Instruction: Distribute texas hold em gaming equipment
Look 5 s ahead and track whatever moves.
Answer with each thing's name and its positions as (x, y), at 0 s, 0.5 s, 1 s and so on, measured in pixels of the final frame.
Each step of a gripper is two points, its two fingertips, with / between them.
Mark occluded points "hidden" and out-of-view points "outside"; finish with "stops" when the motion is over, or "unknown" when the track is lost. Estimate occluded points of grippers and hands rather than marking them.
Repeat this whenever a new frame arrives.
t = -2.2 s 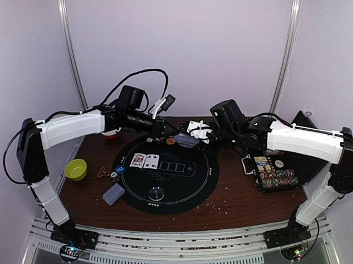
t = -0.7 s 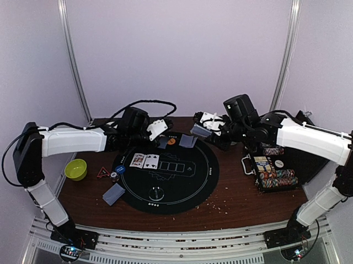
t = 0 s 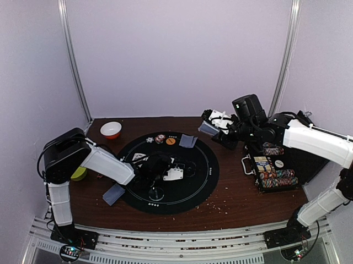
blue-backed card deck: (208, 129) (208, 129) (208, 129) (208, 129) (201, 134) (186, 144) (183, 145) (183, 144) (183, 144) (187, 143) (196, 137)
black-suit playing card: (173, 174) (173, 176) (172, 174) (168, 167) (165, 163) stops
blue-backed playing card: hidden hidden hidden hidden hidden (186, 143) (181, 144) (179, 142) (178, 142) (179, 138) (170, 129)
left gripper: (167, 174)/(167, 177) (167, 175)/(167, 178) (166, 173)/(166, 176) (164, 145)/(160, 151) (171, 124)/(165, 130) (184, 136)/(179, 142) (181, 138)/(176, 143) (178, 136)/(172, 141) (176, 134)/(171, 139) (173, 131)/(171, 133) (163, 122)/(162, 125)
right gripper: (206, 122)/(213, 135) (206, 122)/(213, 135) (206, 122)/(213, 135) (206, 122)/(213, 136) (199, 127)/(206, 140) (184, 137)/(193, 149) (183, 139)/(190, 150) (183, 138)/(190, 150) (183, 138)/(190, 149) (185, 136)/(193, 148) (194, 131)/(202, 143)

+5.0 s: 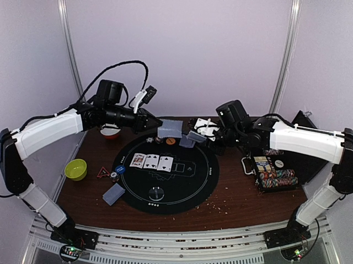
blue-backed card deck: (196, 137) (201, 133) (203, 131) (203, 130) stops
blue-backed playing card: (170, 129) (171, 146) (175, 154) (179, 159) (183, 164) (184, 165) (185, 166) (186, 168) (179, 165) stops
left gripper: (163, 122)/(162, 124) (165, 142)/(165, 144) (170, 152)/(169, 154) (176, 157)/(175, 160) (183, 162)/(180, 165) (182, 162)/(180, 165) (181, 163)/(179, 166) (181, 164)/(180, 167) (174, 161)/(173, 165) (174, 161)/(173, 165) (176, 157)/(174, 162)
right gripper: (194, 131)/(202, 143) (199, 126)/(206, 139) (201, 125)/(208, 138) (201, 124)/(208, 137) stops

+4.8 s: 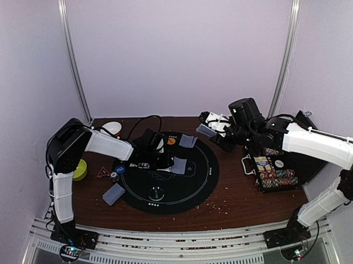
blue-backed card deck: (206, 130) (204, 133) (200, 137) (193, 141) stops
blue-backed playing card: hidden hidden hidden (193, 140) (189, 140) (183, 148) (173, 166) (170, 171) stops
left gripper: (174, 162)/(173, 165) (181, 142)/(178, 147) (188, 125)/(183, 131) (188, 133)/(183, 138) (186, 133)/(182, 138) (177, 140)/(175, 143) (165, 154)/(161, 157) (165, 163)/(161, 165) (169, 164)/(165, 166) (170, 166)/(166, 168) (169, 167)/(165, 169)
right gripper: (204, 124)/(211, 137) (202, 126)/(209, 139) (197, 130)/(205, 143) (191, 134)/(200, 147) stops

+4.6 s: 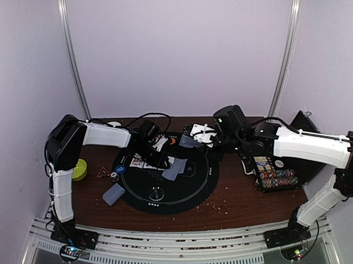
blue-backed card deck: (192, 141) (192, 141) (192, 141) (193, 141) (194, 142) (195, 143) (196, 143) (199, 141) (202, 139) stops
blue-backed playing card: (171, 172) (171, 173) (171, 174) (171, 174) (171, 174) (171, 174) (173, 178) (181, 169) (192, 167) stops
left gripper: (170, 166)/(166, 168) (168, 167)/(165, 169) (168, 165)/(164, 167) (169, 164)/(165, 167) (168, 171)/(165, 173) (169, 173)/(165, 176) (170, 175)/(167, 178) (177, 167)/(174, 169) (188, 166)/(186, 168) (191, 168)/(189, 170) (191, 165)/(189, 168)
right gripper: (190, 136)/(198, 148) (190, 136)/(198, 148) (190, 136)/(198, 148) (191, 135)/(199, 147) (192, 136)/(200, 148) (193, 137)/(202, 149) (194, 137)/(202, 149) (196, 135)/(205, 147) (199, 133)/(208, 145) stops

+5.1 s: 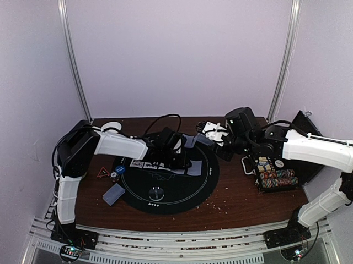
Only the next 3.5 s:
blue-backed card deck: (205, 140) (216, 153) (225, 169) (228, 187) stops
left gripper: (191, 164)/(189, 167) (161, 143)/(158, 147) (138, 126)/(134, 132) (129, 120)/(125, 127) (116, 118)/(113, 124) (80, 111)/(84, 124) (79, 137)/(84, 150) (87, 154)/(91, 166)
right gripper: (202, 134)/(210, 146) (214, 148)/(220, 159) (223, 163)/(225, 176) (223, 183)/(222, 197) (219, 175)/(213, 184) (256, 113)/(255, 127) (268, 142)/(265, 151) (265, 150)/(263, 160)

